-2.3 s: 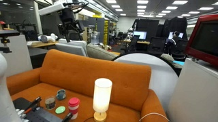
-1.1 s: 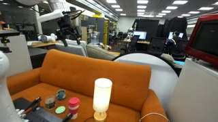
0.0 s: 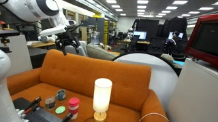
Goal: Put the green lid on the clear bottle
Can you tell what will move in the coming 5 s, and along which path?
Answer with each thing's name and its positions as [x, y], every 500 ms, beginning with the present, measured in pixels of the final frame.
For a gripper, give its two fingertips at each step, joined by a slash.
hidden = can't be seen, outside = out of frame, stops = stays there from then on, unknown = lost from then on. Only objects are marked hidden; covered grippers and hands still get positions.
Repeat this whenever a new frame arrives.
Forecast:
gripper: [78, 53]/[67, 55] [70, 65]/[59, 67] [69, 70]/[57, 72] [68, 71]/[56, 73] [61, 80]/[49, 82] [61, 82]/[48, 84] [61, 82]/[48, 84] [60, 86]/[48, 88] [59, 91]/[47, 93] stops

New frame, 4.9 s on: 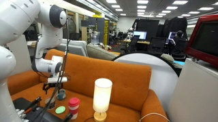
gripper: [58, 92]/[47, 93] [60, 98]/[49, 100] [61, 100]/[50, 103] [61, 100]/[51, 103] [63, 102]/[53, 104] [64, 105]/[54, 107] [64, 105]/[54, 107] [67, 106]/[57, 108] [65, 108]/[55, 110] stops

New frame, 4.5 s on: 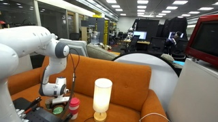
green lid: [58, 110] [59, 110] [59, 110] [60, 108] [62, 104] [64, 101] [62, 99] [58, 98] [54, 97] [51, 97] [50, 97]
gripper: [64, 109]/[54, 111] [65, 109]/[55, 111] [65, 109]/[55, 111] [65, 109]/[55, 111] [65, 107]/[56, 109] [67, 101]/[59, 103] [69, 98]/[60, 100] [63, 98]/[53, 100] [60, 96]/[50, 98] [56, 96]/[46, 99] [55, 95]/[45, 98]

